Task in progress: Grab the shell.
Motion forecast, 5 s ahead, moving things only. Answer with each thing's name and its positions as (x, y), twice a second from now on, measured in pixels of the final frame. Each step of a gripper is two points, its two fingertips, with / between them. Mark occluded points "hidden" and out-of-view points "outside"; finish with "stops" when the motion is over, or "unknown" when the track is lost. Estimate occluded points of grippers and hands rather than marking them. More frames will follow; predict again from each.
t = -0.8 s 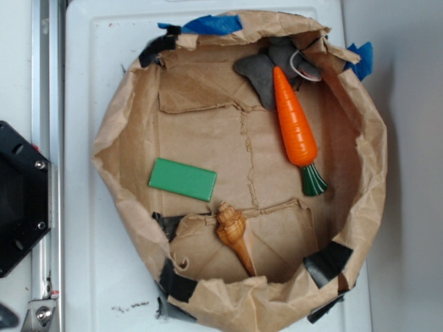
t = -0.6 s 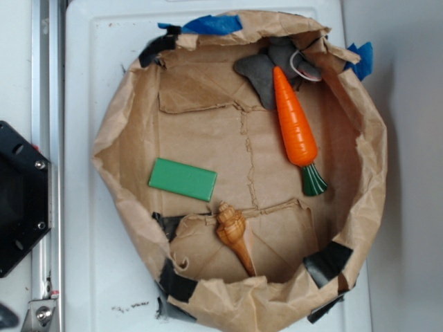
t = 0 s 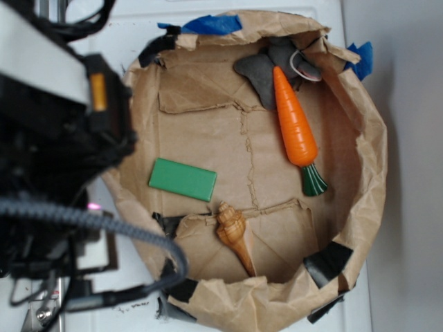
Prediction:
brown spiral shell: (235, 234) (235, 234) (235, 234) (235, 234) (235, 237) (236, 239) (236, 241) (235, 243) (234, 246) (238, 248) (238, 248)
robot's right gripper: (93, 131)/(100, 241) (144, 170)/(122, 268) (192, 156)/(173, 243) (227, 157)/(213, 238) (217, 160)/(203, 226) (224, 158)/(212, 222) (260, 194)/(238, 258) (232, 222)/(207, 280) (228, 230)/(200, 288) (237, 230)/(211, 287) (230, 235)/(214, 272)

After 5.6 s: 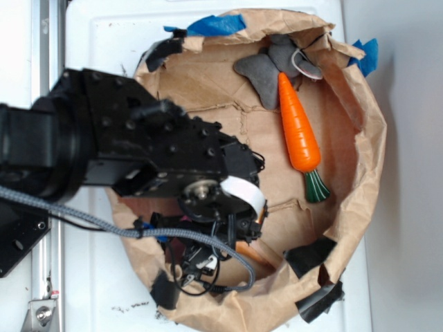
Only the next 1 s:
brown spiral shell: (238, 248) (257, 202) (270, 138)
robot's right gripper: (225, 235)/(209, 271) (232, 193)/(227, 234) (241, 143)/(250, 193)

